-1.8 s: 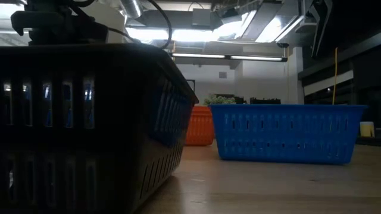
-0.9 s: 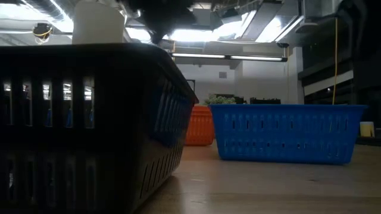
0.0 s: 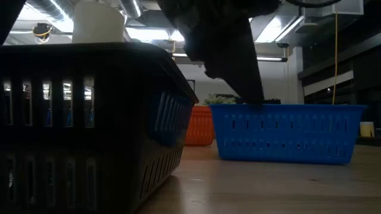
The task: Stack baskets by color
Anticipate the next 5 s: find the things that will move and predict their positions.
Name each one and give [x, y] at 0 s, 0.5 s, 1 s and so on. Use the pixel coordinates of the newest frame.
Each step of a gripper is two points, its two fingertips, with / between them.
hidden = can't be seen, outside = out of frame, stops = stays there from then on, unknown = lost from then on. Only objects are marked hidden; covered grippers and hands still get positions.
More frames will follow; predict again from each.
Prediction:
blue plastic basket: [287, 133] [273, 113] [260, 93] [246, 73] [154, 36] [110, 75] [73, 108] [70, 113] [70, 117] stops
robot's left gripper: [258, 112]/[259, 110] [244, 138]/[244, 140] [243, 143]/[243, 143] [218, 75]/[218, 75] [146, 38]/[146, 38] [81, 26]/[81, 26] [80, 75]/[80, 75] [61, 83]/[61, 83] [57, 92]/[57, 92] [58, 94]/[54, 93] outside

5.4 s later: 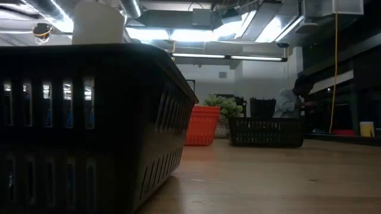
black plastic basket: [80, 128] [80, 128] [80, 128] [158, 133] [158, 133] [158, 133] [173, 134] [284, 136] [311, 137] stops
black plastic basket: hidden hidden hidden hidden hidden hidden [6, 113] [98, 128] [123, 131] stops
robot's left gripper: outside outside outside outside outside outside outside [157, 150]/[156, 150] outside outside [95, 13]/[95, 13]
robot's right gripper: outside outside outside outside outside outside outside outside outside outside/[377, 33] [319, 24]/[318, 27]

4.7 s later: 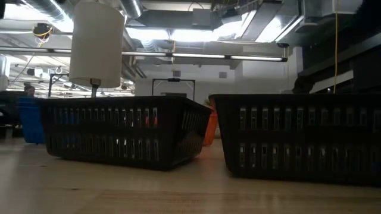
black plastic basket: [311, 137] [311, 137] [311, 137] [311, 137] [311, 137] [311, 137] [311, 137] [311, 137] [313, 137] [319, 138] [308, 46]
robot's left gripper: outside [101, 30]/[101, 30] [101, 57]/[101, 57] [88, 70]/[88, 70] [84, 61]/[84, 61] stops
robot's right gripper: [362, 23]/[357, 28] [291, 25]/[292, 26] [260, 42]/[263, 41] [265, 61]/[267, 60] [262, 56]/[261, 61] [271, 47]/[268, 56] [285, 101]/[281, 105] [283, 108]/[280, 110] [306, 143]/[301, 142] [316, 138]/[316, 138] [289, 29]/[289, 29]

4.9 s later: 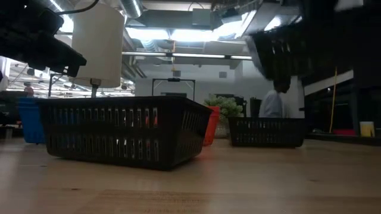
black plastic basket: [320, 46] [259, 46] [269, 79] [269, 91] [268, 103] [267, 130] stops
robot's right gripper: [315, 43]/[315, 43] [263, 41]/[263, 41] [264, 78]/[264, 78] [264, 98]/[264, 98] [263, 100]/[262, 100] [259, 95]/[256, 97] [225, 38]/[223, 48] [163, 16]/[164, 32] [147, 88]/[155, 92] [156, 110]/[163, 110] [166, 145]/[166, 144]

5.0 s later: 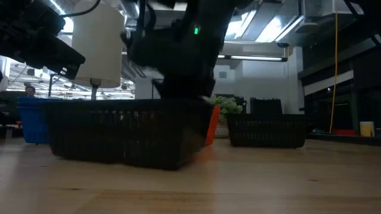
black plastic basket: [129, 133] [207, 8] [256, 27] [270, 70] [269, 92] [263, 96] [265, 108] [266, 115] stops
robot's right gripper: [166, 145]/[166, 144] [226, 27]/[226, 27] [269, 21]/[269, 21] [265, 76]/[265, 76] [264, 99]/[264, 99] [258, 102]/[258, 102] [258, 102]/[257, 102] [258, 101]/[257, 102] [244, 79]/[243, 82] [245, 74]/[245, 74] [250, 107]/[250, 107]

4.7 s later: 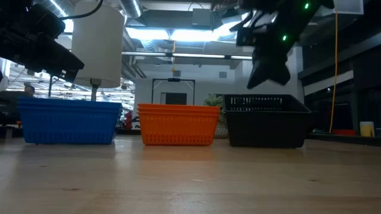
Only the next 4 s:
black plastic basket: [267, 115] [266, 119] [266, 123] [266, 126] stops
robot's left gripper: [82, 66]/[82, 66] [82, 66]/[82, 66] [82, 66]/[82, 66] [81, 58]/[81, 58] stops
robot's right gripper: [249, 87]/[249, 87] [248, 99]/[248, 99] [252, 62]/[252, 62] [293, 5]/[291, 7] [324, 31]/[322, 32] [330, 40]/[328, 41] stops

